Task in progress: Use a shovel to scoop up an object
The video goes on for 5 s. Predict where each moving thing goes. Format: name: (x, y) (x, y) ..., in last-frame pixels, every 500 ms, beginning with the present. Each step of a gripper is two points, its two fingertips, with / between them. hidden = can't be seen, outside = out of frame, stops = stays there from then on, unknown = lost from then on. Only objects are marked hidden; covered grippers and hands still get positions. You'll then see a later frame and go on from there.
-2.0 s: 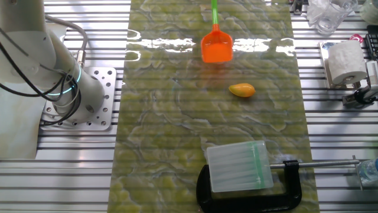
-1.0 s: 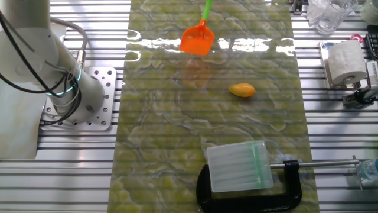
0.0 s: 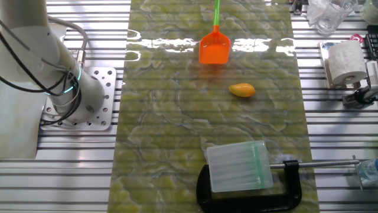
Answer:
orange shovel with green handle: (215, 38) (219, 41) (224, 44) (228, 46) (230, 45) (231, 46) (231, 47) (230, 47) (226, 46) (225, 45) (223, 44)
gripper: outside (225, 3)/(229, 3) (223, 1)/(227, 1) outside outside outside outside outside outside stops

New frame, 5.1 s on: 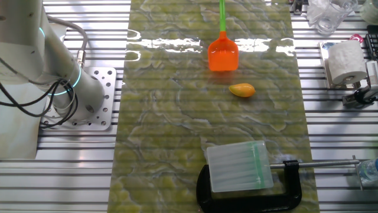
orange shovel with green handle: (223, 44) (223, 44) (221, 45) (229, 40) (235, 40) (239, 43) (240, 45) (241, 48) (242, 49) stops
gripper: outside outside outside outside outside outside outside outside stops

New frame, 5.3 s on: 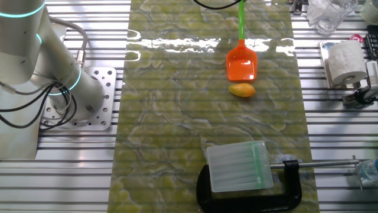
orange shovel with green handle: (242, 52) (242, 54) (242, 56) (242, 58) (242, 62) (242, 64) (243, 65) (243, 67) (243, 69) (243, 70) (243, 72)
small yellow-orange mango: (242, 90) (242, 90) (242, 90) (242, 91) (242, 92) (242, 96) (242, 96) (243, 96) (242, 98) (239, 105) (236, 115)
gripper: (238, 1)/(243, 1) (238, 2)/(243, 2) (238, 4)/(243, 4) (237, 7)/(241, 7) (236, 9)/(241, 9) (236, 12)/(241, 11) (237, 13)/(242, 13) (237, 15)/(241, 14) (238, 16)/(242, 16) (236, 18)/(240, 18) (235, 20)/(239, 20)

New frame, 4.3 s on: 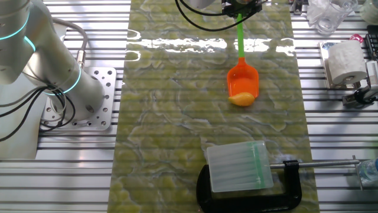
orange shovel with green handle: (242, 70) (243, 71) (241, 74) (240, 76) (239, 79) (238, 82) (237, 83) (237, 85) (238, 85) stops
small yellow-orange mango: (242, 99) (235, 113) (242, 111) (243, 116) (241, 116) (241, 116) (241, 118) (241, 119) stops
gripper: (236, 17)/(241, 17) (236, 19)/(240, 18) (234, 21)/(238, 21) (232, 23)/(236, 23) (229, 26)/(233, 25) (229, 29)/(234, 28) (228, 30)/(233, 30) (228, 31)/(233, 30) (228, 32)/(233, 31) stops

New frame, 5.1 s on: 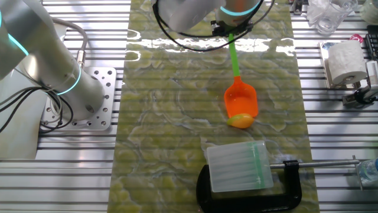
small yellow-orange mango: (241, 121) (241, 123) (241, 124) (241, 126) (241, 126) (241, 126) (241, 126) (241, 128) stops
gripper: (228, 35)/(232, 34) (226, 36)/(231, 36) (226, 37)/(231, 36) (227, 37)/(231, 37) (225, 39)/(230, 38) (225, 40)/(230, 39) (223, 40)/(227, 39) (223, 41)/(227, 40) (223, 41)/(227, 40) (226, 40)/(230, 39) (228, 40)/(232, 40)

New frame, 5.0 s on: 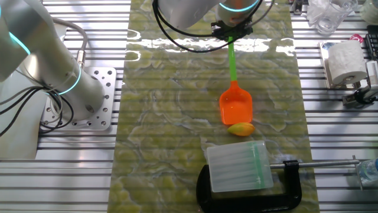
gripper: (228, 40)/(232, 40) (232, 39)/(237, 39) (231, 39)/(235, 39) (230, 41)/(234, 41) (231, 38)/(236, 37) stops

